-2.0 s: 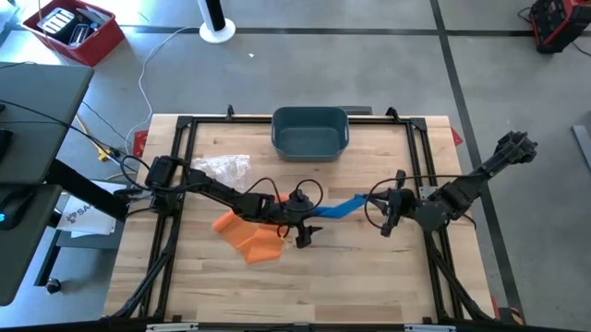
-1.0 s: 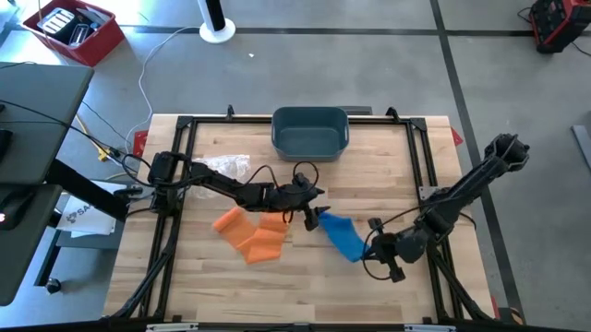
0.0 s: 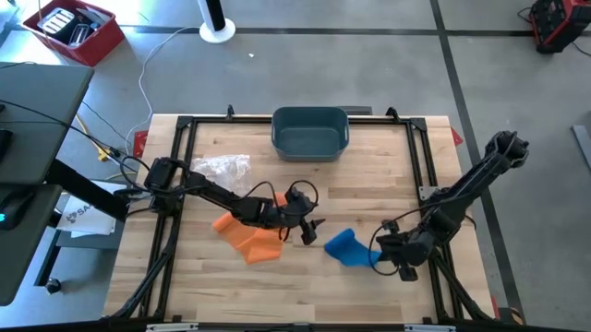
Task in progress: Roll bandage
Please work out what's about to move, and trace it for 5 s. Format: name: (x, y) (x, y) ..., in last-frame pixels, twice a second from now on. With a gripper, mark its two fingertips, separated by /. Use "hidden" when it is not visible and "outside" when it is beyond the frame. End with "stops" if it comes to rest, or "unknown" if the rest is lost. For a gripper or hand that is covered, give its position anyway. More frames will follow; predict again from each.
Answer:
blue bandage: (351, 250) (349, 250) (348, 249) (354, 257) (351, 268) (352, 269) (353, 269) (354, 270) (363, 303) (358, 299) (359, 278)
robot's left gripper: (318, 205)/(325, 219) (321, 209)/(327, 225) (327, 230)/(334, 245) (332, 237)/(340, 251) (316, 218)/(325, 230) (315, 235)/(323, 249) (332, 232)/(341, 246) (319, 217)/(327, 229) (326, 216)/(334, 231) (333, 241)/(340, 257) (324, 234)/(332, 250)
robot's right gripper: (379, 260)/(379, 260) (374, 260)/(374, 260) (363, 258)/(363, 258) (361, 292)/(361, 292) (369, 322)/(369, 322) (367, 315)/(367, 315) (365, 311)/(365, 311) (369, 320)/(369, 320) (370, 325)/(370, 325) (362, 320)/(362, 320) (360, 308)/(360, 308)

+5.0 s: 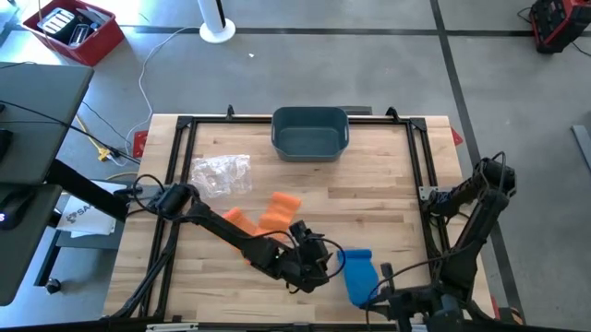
blue bandage: (359, 278) (356, 281) (355, 293) (355, 293) (355, 294) (355, 294) (355, 294) (353, 293) (350, 291) stops
robot's left gripper: (324, 234)/(332, 250) (327, 236)/(335, 252) (328, 235)/(337, 251) (329, 246)/(336, 262) (325, 246)/(333, 260) (324, 246)/(333, 261) (323, 255)/(331, 270) (324, 256)/(332, 270) (323, 256)/(330, 271) (328, 259)/(335, 274) (331, 264)/(337, 279)
robot's right gripper: (360, 308)/(360, 308) (363, 315)/(363, 315) outside outside outside/(373, 324) (379, 292)/(379, 280) (371, 274)/(372, 264) (365, 278)/(365, 268) (367, 277)/(367, 269) (361, 272)/(362, 264) (357, 265)/(358, 257)

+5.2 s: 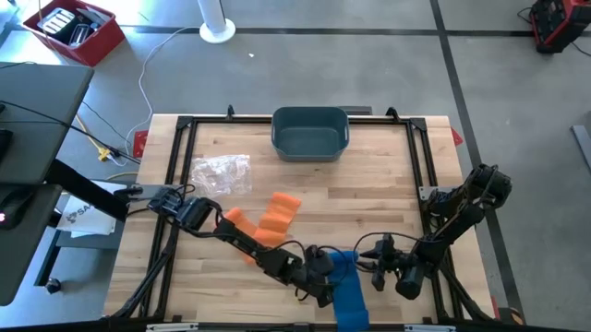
blue bandage: (347, 290) (345, 290) (344, 290) (344, 290) (342, 286) (338, 279) (332, 269) (329, 250) (340, 239) (339, 247) (339, 250)
robot's left gripper: (333, 268)/(339, 283) (325, 258)/(330, 274) (307, 238)/(310, 254) (315, 246)/(318, 261) (321, 244)/(326, 258) (321, 235)/(326, 249) (306, 217)/(312, 232) (276, 227)/(286, 241) (305, 255)/(309, 274) (320, 238)/(323, 260) (320, 227)/(325, 246)
robot's right gripper: (357, 262)/(359, 255) (355, 245)/(358, 238) (353, 255)/(355, 247) (357, 267)/(359, 261) (350, 263)/(352, 256) (347, 259)/(348, 252) (339, 243)/(339, 241) (343, 237)/(343, 237) (356, 247)/(356, 247) stops

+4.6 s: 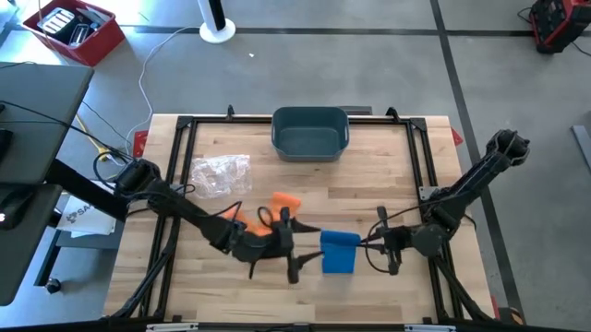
robot's left gripper: (321, 230)/(325, 251) (318, 231)/(322, 251) (312, 239)/(316, 259) (317, 239)/(321, 260) (321, 235)/(325, 256) (318, 245)/(321, 266) (316, 243)/(319, 265) (320, 239)/(323, 259) (325, 236)/(328, 253) (328, 242)/(329, 245) (318, 238)/(318, 239)
robot's right gripper: (356, 245)/(356, 245) (355, 247)/(355, 247) (355, 251)/(355, 251) (353, 249)/(353, 249) (350, 246)/(350, 246) (350, 245)/(350, 245) (350, 244)/(350, 244) (350, 245)/(350, 245) (350, 246)/(350, 246) (351, 248)/(351, 247) (353, 243)/(352, 233)

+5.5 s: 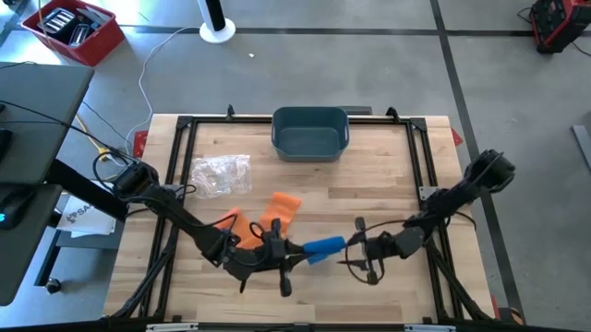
blue bandage: (323, 248) (323, 259) (320, 260) (329, 261) (336, 266) (324, 266) (326, 272) (329, 264) (330, 267) (330, 248) (331, 251)
robot's left gripper: (315, 251)/(315, 251) (313, 258)/(314, 259) (313, 280)/(313, 281) (310, 279)/(310, 279) (313, 273)/(313, 274) (308, 289)/(308, 289) (309, 289)/(309, 291) (314, 260)/(314, 261) (320, 266)/(320, 267) (310, 241)/(311, 242) (315, 245)/(315, 246)
robot's right gripper: (336, 262)/(334, 251) (333, 273)/(331, 260) (322, 243)/(322, 242) (346, 250)/(346, 249) (354, 258)/(354, 258) (339, 238)/(339, 238) (333, 253)/(333, 253) (339, 280)/(339, 280) (328, 257)/(328, 256) (339, 254)/(341, 241) (339, 268)/(337, 255)

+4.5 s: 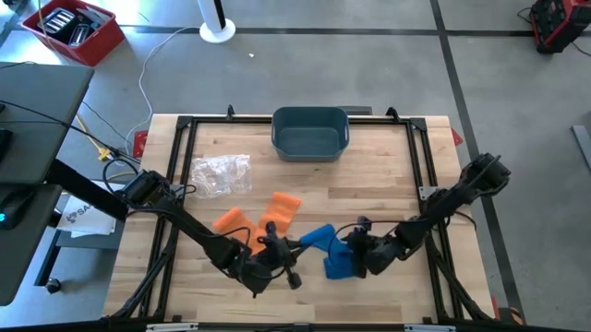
blue bandage: (330, 248) (331, 251) (331, 257) (329, 254) (326, 250) (322, 242) (317, 236) (317, 240) (324, 254) (331, 251) (337, 246)
robot's left gripper: (310, 241)/(311, 242) (315, 245)/(315, 246) (319, 256)/(320, 257) (319, 255)/(319, 256) (319, 254)/(320, 255) (320, 242)/(320, 243) (315, 231)/(315, 232) (307, 228)/(307, 229) (308, 237)/(309, 238) (310, 241)/(310, 242) (318, 263)/(318, 264)
robot's right gripper: (339, 254)/(341, 241) (339, 268)/(337, 255) (331, 264)/(330, 248) (340, 266)/(339, 250) (355, 291)/(351, 273) (326, 283)/(323, 267) (320, 261)/(319, 254) (335, 279)/(334, 279) (354, 297)/(354, 297) (356, 265)/(356, 265) (361, 219)/(361, 219)

